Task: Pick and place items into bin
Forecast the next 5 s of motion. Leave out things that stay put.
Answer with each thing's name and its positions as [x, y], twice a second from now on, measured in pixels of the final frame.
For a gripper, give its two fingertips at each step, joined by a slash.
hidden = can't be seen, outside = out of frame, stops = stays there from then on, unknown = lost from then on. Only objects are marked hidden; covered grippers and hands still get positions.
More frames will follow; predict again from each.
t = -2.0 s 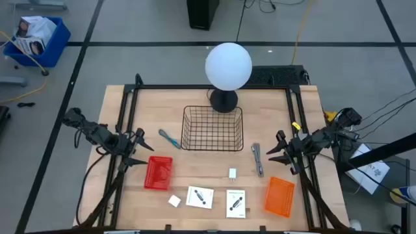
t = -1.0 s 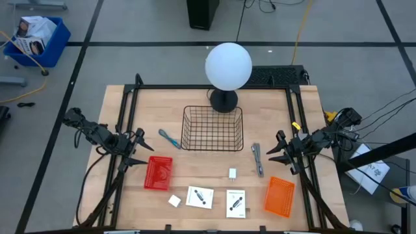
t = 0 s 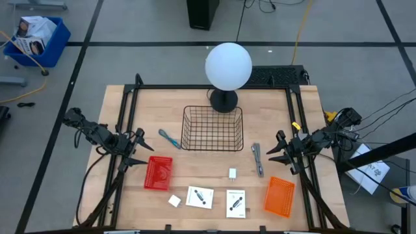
grey coiled cable: [257, 159] [257, 159] [257, 159] [257, 159] [257, 159] [257, 159] [257, 159] [257, 160] [254, 161] [247, 165] [238, 161]
robot's left gripper: [154, 152]/[148, 164] [154, 150]/[149, 162] [153, 137]/[149, 149] [151, 133]/[147, 145] [151, 131]/[148, 143] [151, 128]/[148, 140] [151, 129]/[149, 141] [152, 129]/[149, 141] [152, 130]/[149, 141] [152, 133]/[149, 144] [161, 141]/[158, 152]
robot's right gripper: [270, 158]/[268, 153] [276, 154]/[274, 149] [265, 150]/[264, 146] [241, 163]/[242, 158] [255, 168]/[259, 165] [259, 166]/[263, 163] [256, 168]/[263, 165] [260, 166]/[261, 165] [256, 167]/[257, 167] [248, 172]/[249, 172] [238, 167]/[238, 166]

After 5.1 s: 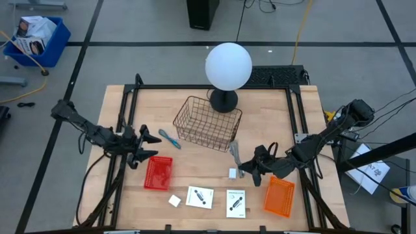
grey coiled cable: [237, 159] [237, 162] [224, 164] [210, 165] [197, 167] [185, 167] [174, 168] [163, 170] [158, 171] [160, 172] [162, 172]
robot's left gripper: [163, 142]/[159, 153] [167, 144]/[165, 154] [176, 151]/[171, 163] [194, 164]/[191, 177] [199, 167]/[198, 175] [195, 176]/[194, 177] [173, 167]/[173, 167] [162, 163]/[162, 163] [159, 165]/[159, 166] [158, 167]/[159, 169] [158, 166]/[160, 169]
robot's right gripper: [239, 168]/[239, 167] [239, 171]/[239, 170] [215, 172]/[216, 171] [199, 172]/[199, 171] [199, 174]/[199, 173] [199, 183]/[199, 179] [201, 189]/[201, 181] stops

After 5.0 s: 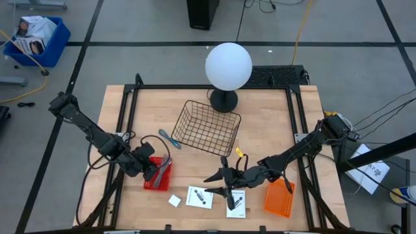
robot's left gripper: [158, 166]/[160, 169] [158, 159]/[159, 163] [155, 145]/[157, 151] [158, 137]/[165, 147] [163, 136]/[167, 148] [170, 140]/[168, 155] [161, 131]/[161, 144] [163, 123]/[163, 136] [161, 122]/[163, 133] [160, 123]/[163, 133] [158, 124]/[162, 134]

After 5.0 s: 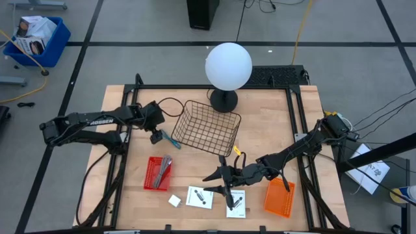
teal coiled cable: [170, 138] [170, 138] [170, 139] [170, 139] [169, 137] [169, 135] [167, 133] [165, 130] [165, 134] [164, 155] [162, 169]
black wire basket: [206, 128] [206, 128] [206, 128] [206, 128] [207, 127] [208, 126] [210, 124] [212, 121] stops
robot's left gripper: [158, 124]/[162, 134] [160, 125]/[164, 135] [162, 128]/[165, 138] [161, 130]/[163, 139] [161, 133]/[161, 134] [158, 134]/[158, 134] [155, 133]/[156, 133] [152, 140]/[153, 140] [157, 146]/[157, 146] [152, 169]/[152, 169] [149, 187]/[149, 187]

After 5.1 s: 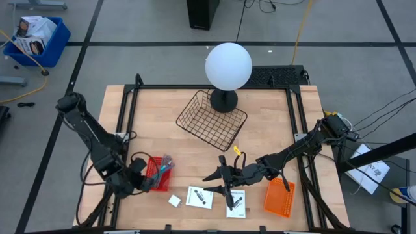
robot's left gripper: [149, 187]/[149, 187] [146, 185]/[151, 187] [147, 175]/[151, 180] [162, 150]/[164, 158] [172, 130]/[173, 139] [180, 123]/[180, 132] [181, 122]/[180, 129] [182, 125]/[181, 129] [183, 133]/[183, 135] [184, 140]/[184, 143] [184, 141]/[185, 143]

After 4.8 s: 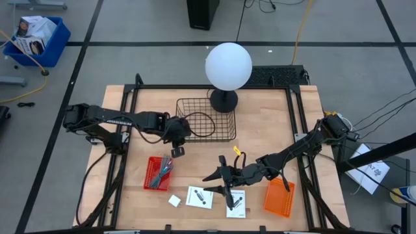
robot's left gripper: [184, 140]/[185, 142] [184, 140]/[185, 146] [184, 139]/[186, 146] [188, 142]/[190, 150] [189, 161]/[188, 170] [189, 166]/[188, 176] [188, 168]/[187, 178] [185, 172]/[183, 183] [181, 178]/[179, 188] stops
robot's right gripper: [204, 188]/[203, 181] [204, 189]/[203, 181] [204, 188]/[203, 181] [204, 188]/[203, 181] [204, 188]/[203, 181] [204, 188]/[203, 181] [202, 184]/[201, 177] [202, 183]/[202, 175] [207, 183]/[208, 175] [219, 186]/[226, 178] [228, 173]/[239, 167]

